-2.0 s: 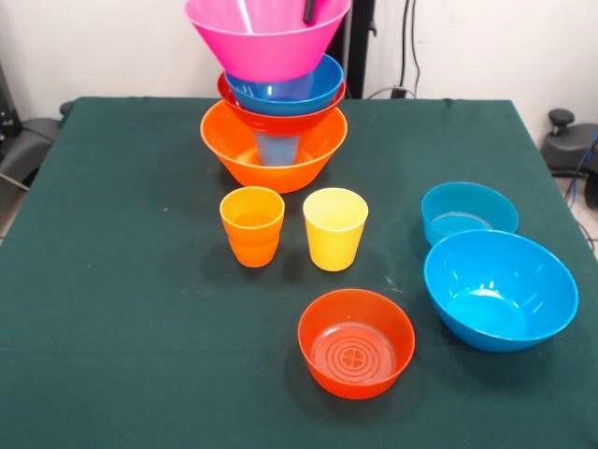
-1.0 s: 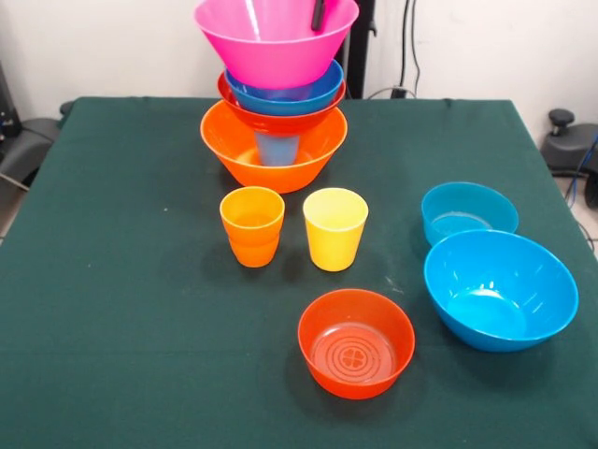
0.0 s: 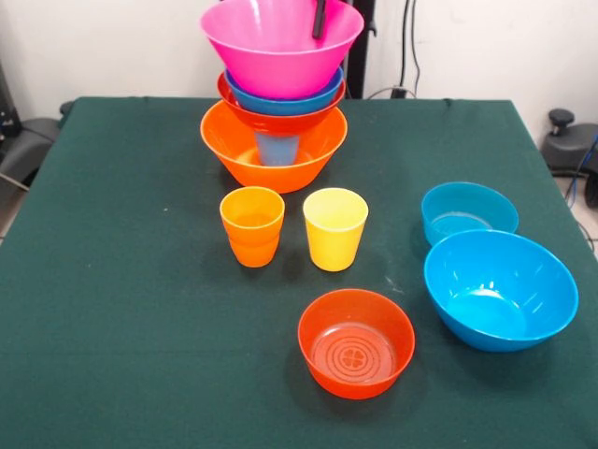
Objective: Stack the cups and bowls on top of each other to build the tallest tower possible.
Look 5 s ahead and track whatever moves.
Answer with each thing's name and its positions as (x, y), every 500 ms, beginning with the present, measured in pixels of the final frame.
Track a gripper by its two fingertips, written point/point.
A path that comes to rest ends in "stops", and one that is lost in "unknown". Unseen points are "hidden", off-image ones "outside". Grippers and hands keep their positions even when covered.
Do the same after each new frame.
pink bowl: (282, 46) (285, 48) (286, 49) (284, 48) (281, 48) (279, 48) (284, 50) (315, 61) (324, 67) (320, 68) (320, 70)
dark blue bowl: (284, 88) (284, 88) (285, 87) (284, 88) (283, 88) (282, 86) (284, 87) (304, 98) (309, 105) stops
glossy red bowl: (281, 97) (282, 97) (282, 97) (281, 97) (280, 97) (279, 97) (281, 97) (294, 103) (297, 108) stops
gripper: (324, 39)/(324, 39) (324, 42)/(324, 42) (324, 42)/(324, 42) (322, 41)/(322, 41) (319, 42)/(319, 42) (318, 42)/(318, 42) (323, 43)/(315, 41) (330, 42)/(310, 35) stops

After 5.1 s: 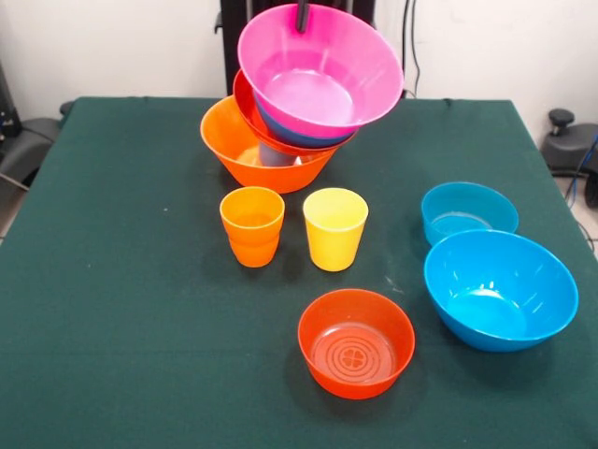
pink bowl: (320, 70) (312, 70) (299, 65) (293, 62) (284, 59) (278, 59) (277, 60) (273, 61) (272, 61) (273, 61) (276, 63)
dark blue bowl: (306, 108) (301, 107) (293, 101) (289, 97) (283, 94) (278, 94) (277, 95) stops
glossy red bowl: (293, 111) (290, 110) (284, 108) (281, 106) (278, 105) (275, 106) stops
gripper: (330, 41)/(309, 32) (317, 52)/(295, 45) (306, 61)/(284, 56) (301, 61)/(279, 56) (296, 60)/(274, 56) (292, 60)/(270, 56) stops

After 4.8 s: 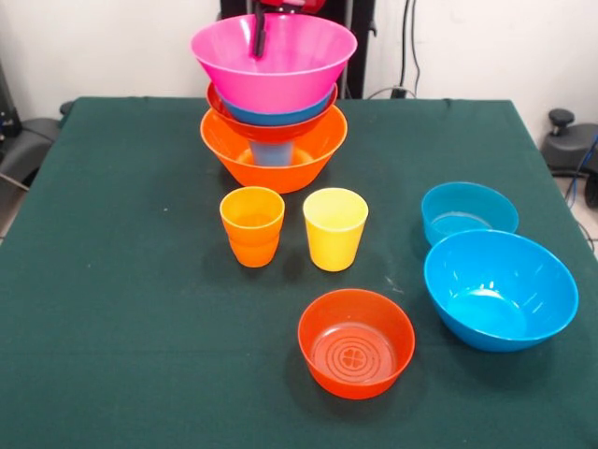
pink bowl: (274, 62) (278, 64) (281, 67) (281, 68) (280, 65) (264, 61) (253, 57) (253, 55) (253, 52) (260, 54) (257, 57)
dark blue bowl: (275, 97) (279, 101) (281, 103) (281, 104) (280, 102) (267, 98) (261, 91) (261, 89) (259, 86) (262, 89) (259, 93)
gripper: (291, 59)/(267, 56) (290, 58)/(267, 54) (286, 56)/(261, 51) (287, 55)/(262, 50) (289, 58)/(265, 54) (287, 59)/(262, 56) (285, 59)/(261, 57) (287, 59)/(262, 57) (292, 56)/(268, 56) (300, 50)/(277, 50) (309, 55)/(287, 56)

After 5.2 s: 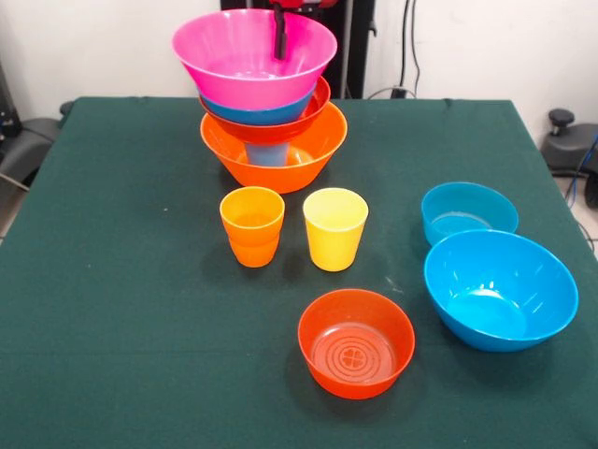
gripper: (310, 56)/(289, 57) (312, 57)/(291, 59) (312, 56)/(291, 59) (307, 51)/(286, 54) (305, 48)/(283, 50) (305, 49)/(284, 51) (306, 49)/(285, 51) (307, 49)/(286, 51) (306, 43)/(284, 46) (304, 39)/(283, 41) (302, 34)/(280, 36)

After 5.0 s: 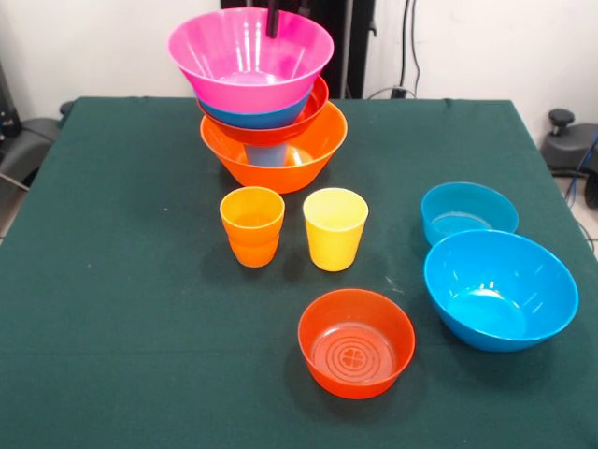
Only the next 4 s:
pink bowl: (250, 60) (250, 60) (249, 61) (247, 62) (242, 66) (235, 70) (231, 70) (234, 65) (250, 65)
dark blue bowl: (253, 96) (253, 96) (251, 98) (250, 100) (247, 103) (243, 106) (241, 107) (242, 102) (253, 102)
gripper: (302, 34)/(281, 36) (302, 31)/(280, 33) (301, 25)/(279, 26) (304, 23)/(282, 24) (304, 23)/(282, 24) (305, 24)/(283, 25) (304, 24)/(282, 26) (303, 29)/(281, 31) (305, 32)/(284, 35)

